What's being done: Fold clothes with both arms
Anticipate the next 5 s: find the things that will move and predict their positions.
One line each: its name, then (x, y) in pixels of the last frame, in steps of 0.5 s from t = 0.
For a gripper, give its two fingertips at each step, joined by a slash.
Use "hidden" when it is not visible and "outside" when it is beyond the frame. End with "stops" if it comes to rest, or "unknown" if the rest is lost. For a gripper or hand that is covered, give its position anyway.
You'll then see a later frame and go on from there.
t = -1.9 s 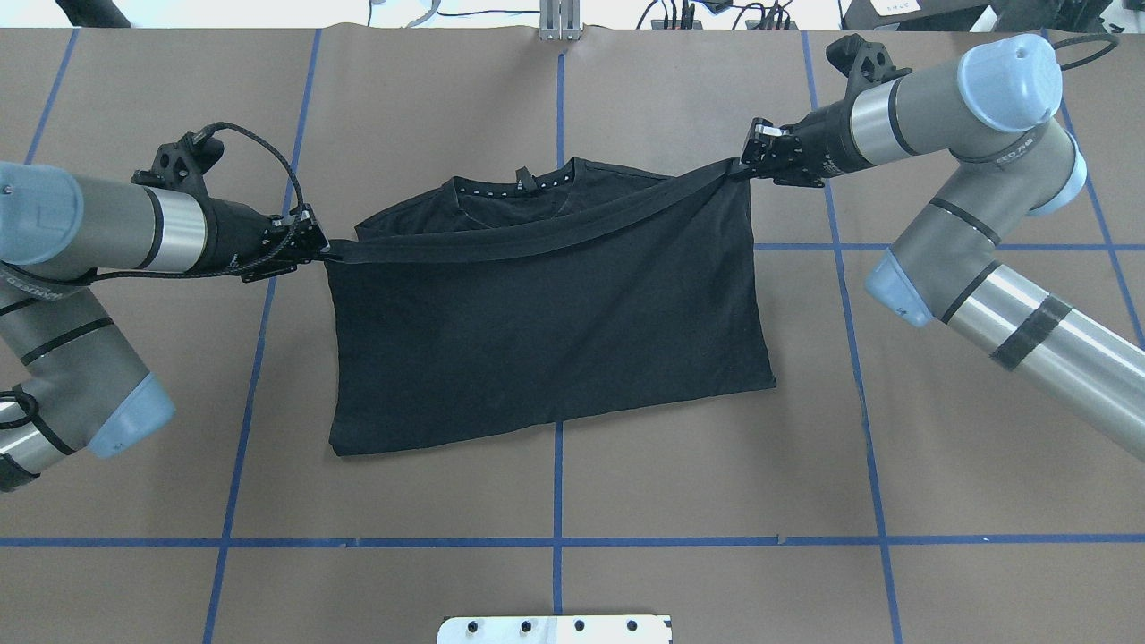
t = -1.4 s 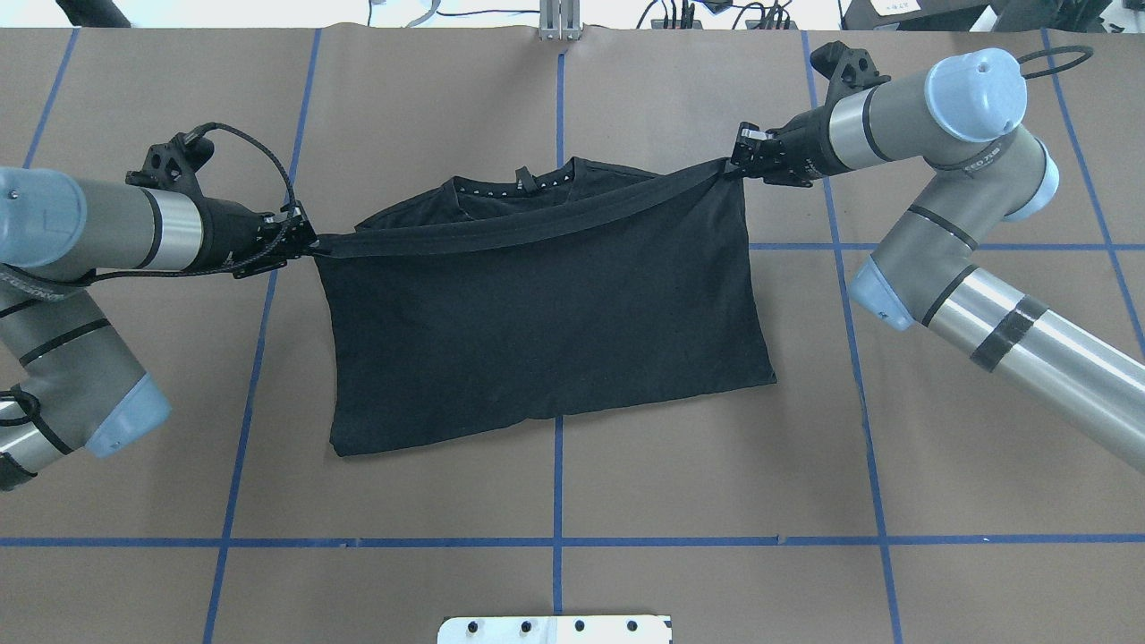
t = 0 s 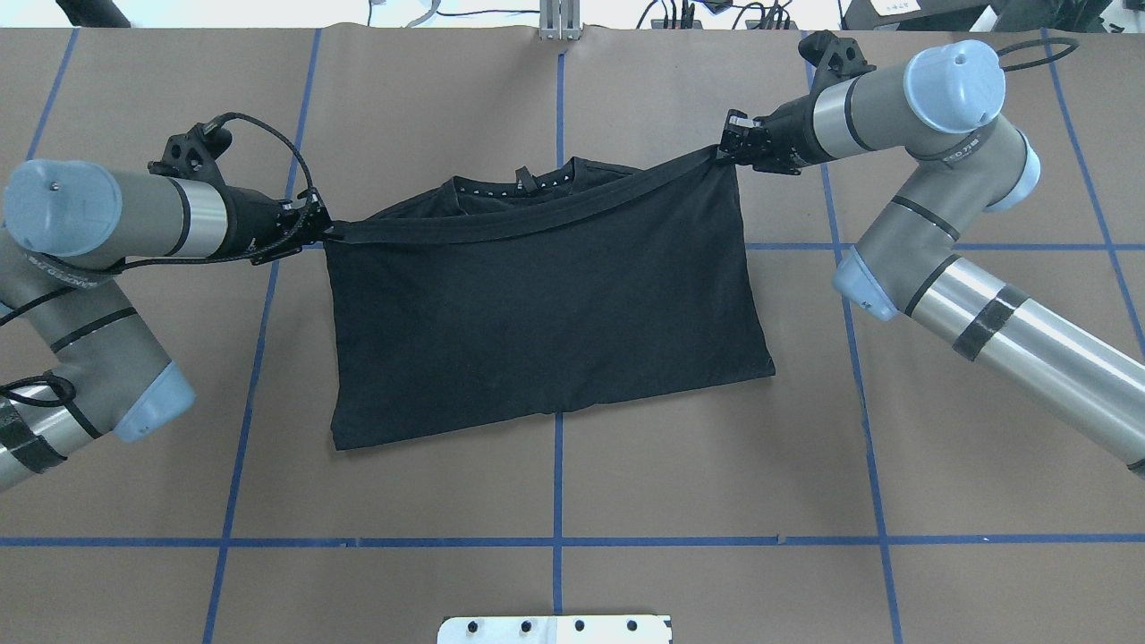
black t-shirt: (542, 301) (544, 301) (544, 302) (544, 302) (544, 302) (544, 302) (544, 302) (544, 302) (544, 302) (546, 312) (556, 383)
robot's left gripper: (339, 233)/(340, 232) (318, 233)/(348, 209) (302, 226)/(346, 190) (303, 219)/(347, 182) stops
robot's right gripper: (714, 158)/(717, 160) (710, 157)/(721, 164) (709, 171)/(754, 197) (747, 260)/(795, 286) (736, 319)/(785, 344) (731, 340)/(781, 364) (727, 349)/(777, 372) (725, 358)/(772, 379) (745, 369)/(750, 371) (755, 391)/(757, 392) (695, 560)/(697, 561)

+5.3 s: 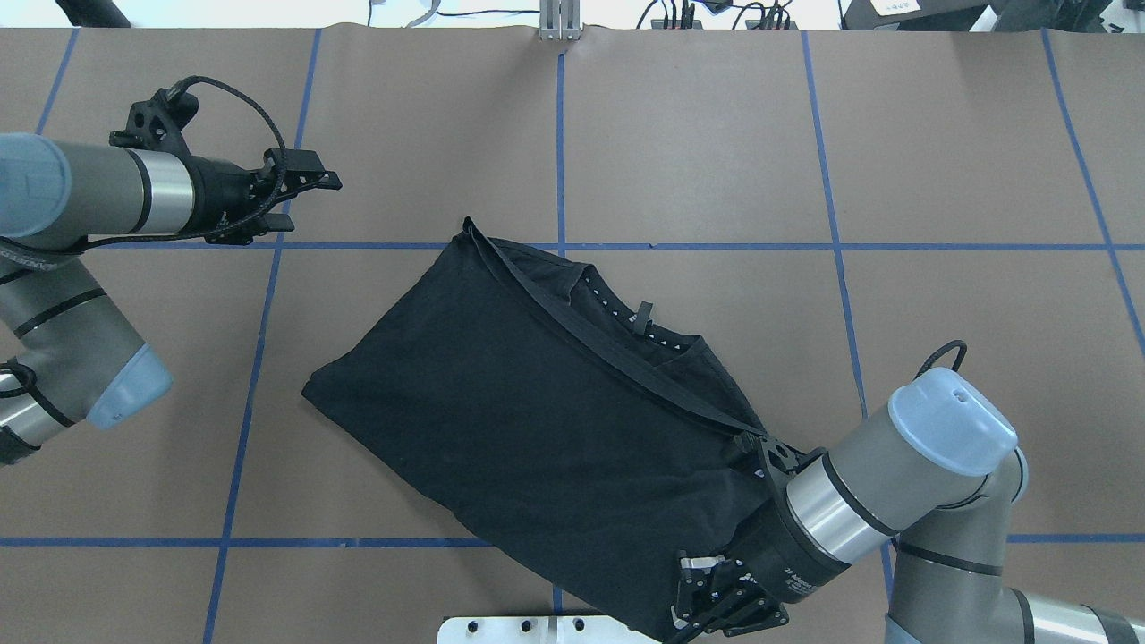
robot's left gripper: (294, 221)/(338, 184) (296, 226)/(340, 189) (264, 288)/(310, 253) (279, 371)/(326, 337) (291, 396)/(339, 363) (296, 403)/(345, 372) (306, 400)/(349, 372) (307, 400)/(350, 373) (308, 400)/(349, 374) (326, 392)/(340, 383) (331, 384)/(332, 383)
robot's right gripper: (665, 632)/(668, 633) (650, 620)/(688, 634) (676, 448)/(734, 486) (704, 357)/(755, 401) (704, 348)/(755, 393) stops

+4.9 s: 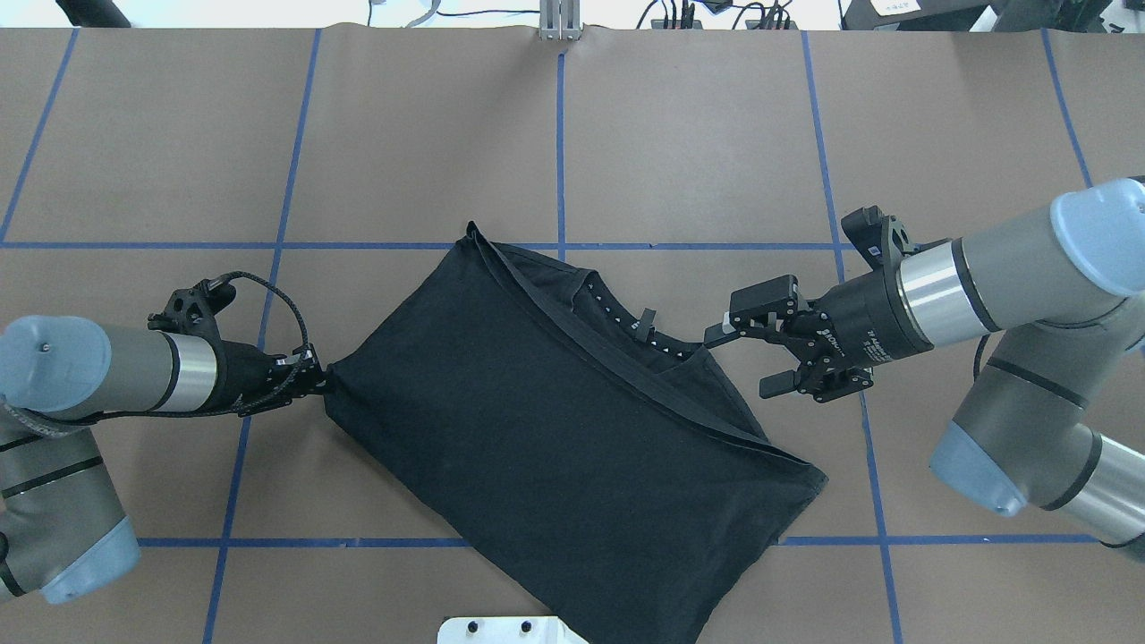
black t-shirt: (564, 442) (564, 419) (565, 395) (551, 357) (546, 337) (546, 328) stops
robot's left gripper: (331, 385)/(332, 384) (339, 347)/(340, 346) (359, 258)/(360, 257) (391, 173)/(392, 172) (436, 128)/(438, 127) (456, 116)/(457, 115) (445, 114)/(456, 105) (372, 89)/(416, 53) (327, 104)/(371, 65) (297, 134)/(340, 96) (288, 153)/(331, 117)
robot's right gripper: (706, 341)/(757, 387) (710, 335)/(760, 381) (715, 325)/(765, 372) (724, 311)/(772, 359) (731, 303)/(779, 352) (736, 296)/(783, 345) (738, 294)/(785, 343) (737, 293)/(784, 341) (719, 290)/(771, 324) (663, 316)/(726, 328) (634, 373)/(702, 366)

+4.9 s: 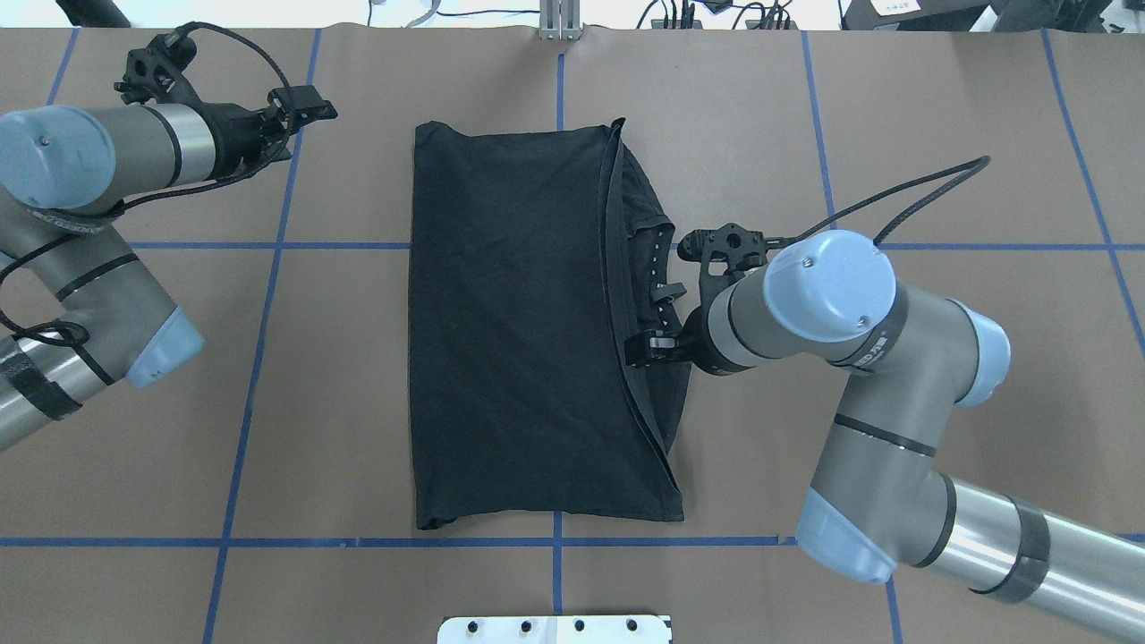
robot's left gripper: (289, 149)/(332, 112) (287, 159)/(329, 123) (289, 162)/(331, 126) (290, 166)/(333, 130) (293, 169)/(336, 133) (297, 173)/(340, 137) (301, 176)/(344, 141) stops
robot's right gripper: (640, 360)/(707, 358) (627, 405)/(694, 389) (630, 425)/(695, 407) (630, 429)/(695, 411) (637, 431)/(702, 413) (640, 429)/(705, 411) (653, 412)/(718, 396) (678, 406)/(743, 391) (683, 387)/(749, 373) (650, 365)/(716, 348) (622, 373)/(685, 353)

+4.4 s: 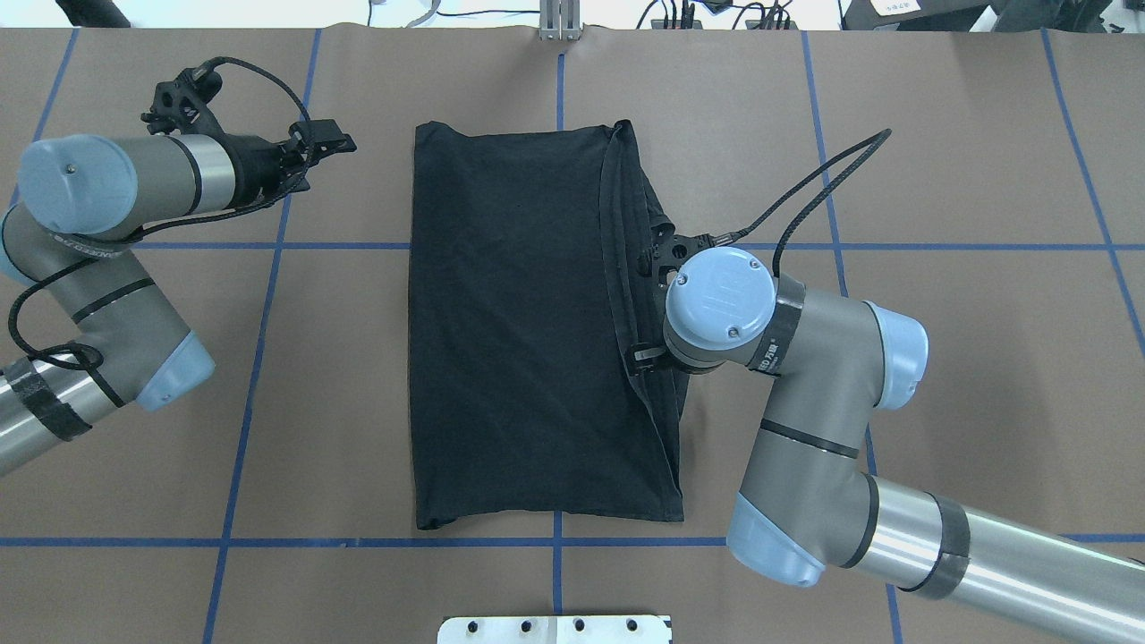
robot's right gripper: (654, 366)/(720, 349) (622, 371)/(686, 352) (627, 381)/(690, 361) (641, 378)/(704, 358) (668, 355)/(731, 336) (674, 339)/(737, 320) (636, 341)/(701, 321) (623, 377)/(686, 355) (633, 377)/(695, 355) (648, 360)/(710, 339) (654, 351)/(716, 331)

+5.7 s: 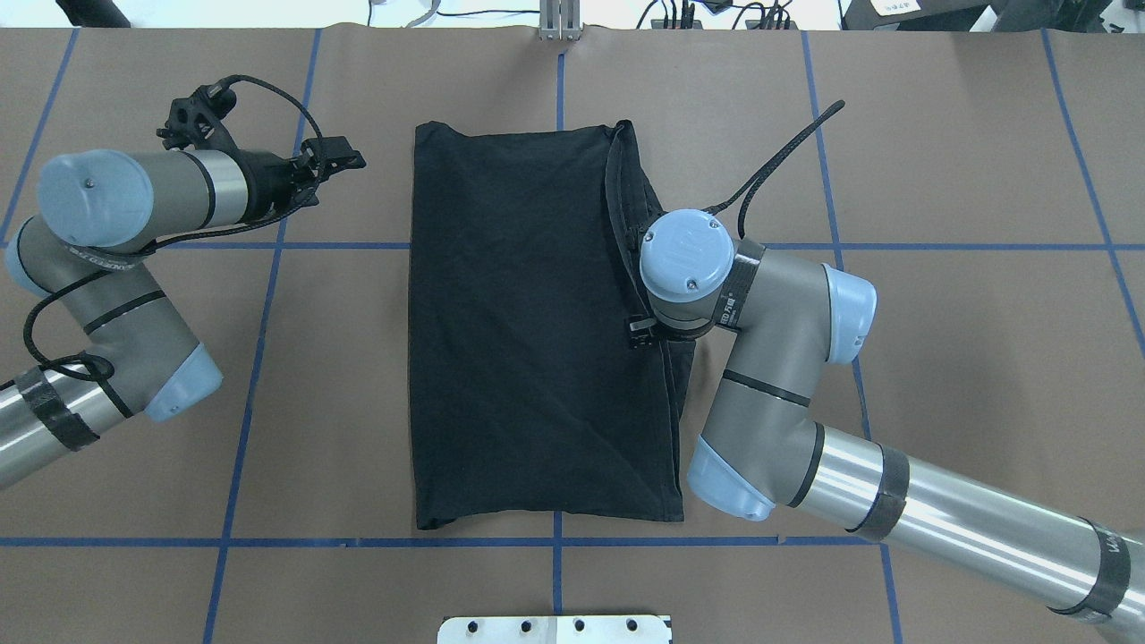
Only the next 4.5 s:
robot's right gripper: (654, 340)/(717, 321) (647, 333)/(709, 314) (648, 321)/(708, 301) (651, 309)/(711, 289) (657, 296)/(717, 276) (635, 258)/(695, 239) (629, 224)/(687, 206) (631, 214)/(688, 197) (652, 203)/(709, 185) (643, 195)/(703, 180)

